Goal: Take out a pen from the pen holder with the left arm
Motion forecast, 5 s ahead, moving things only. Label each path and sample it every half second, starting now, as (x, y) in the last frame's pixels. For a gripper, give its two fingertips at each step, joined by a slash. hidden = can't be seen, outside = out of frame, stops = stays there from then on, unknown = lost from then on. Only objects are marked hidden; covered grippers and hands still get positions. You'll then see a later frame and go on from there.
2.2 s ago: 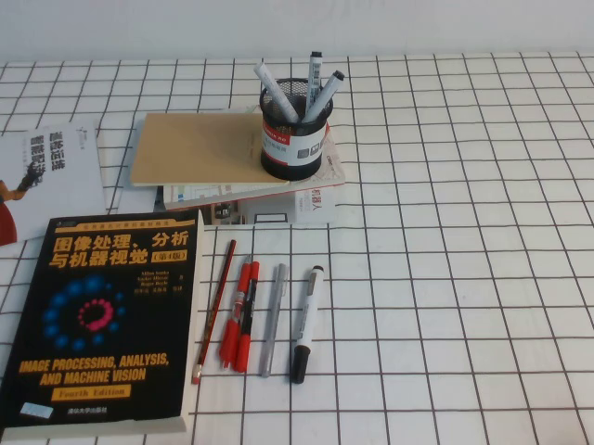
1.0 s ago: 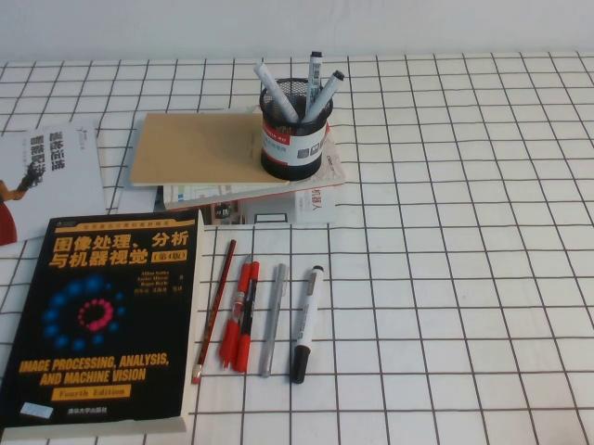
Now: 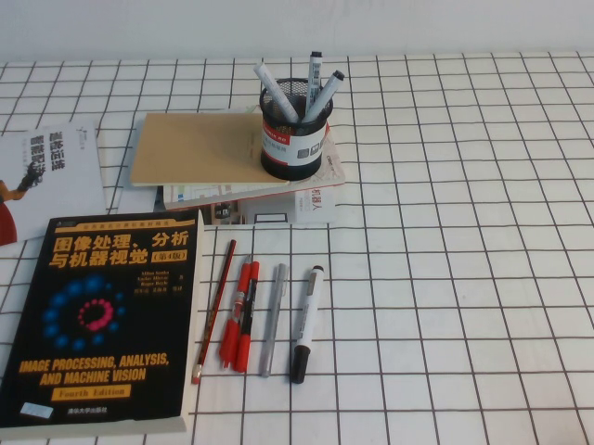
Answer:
white pen: (288, 109) (288, 109) (288, 109) (288, 109) (288, 109) (288, 109) (288, 109) (288, 109) (286, 108) (283, 92) (263, 61)
black robot gripper: outside outside outside outside (107, 122)/(167, 130) (164, 86)/(217, 92) (220, 63)/(263, 64) (243, 65)/(278, 58) (257, 66)/(272, 60) (253, 40)/(265, 35) (246, 14)/(259, 10)

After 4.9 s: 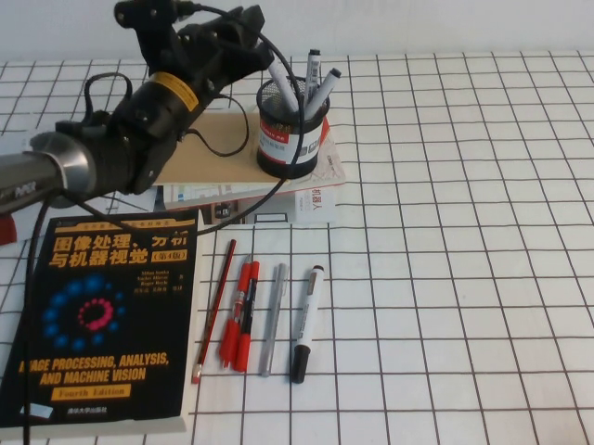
white pen: (279, 76) (197, 0) (151, 207) (225, 270) (268, 308) (265, 310) stops
black robot gripper: (246, 14)/(259, 10) outside (151, 145)/(168, 146) (224, 210)/(240, 211) (261, 246)/(279, 247) (244, 239)/(269, 239) (191, 207)/(225, 210) (71, 304)/(113, 305) outside outside outside

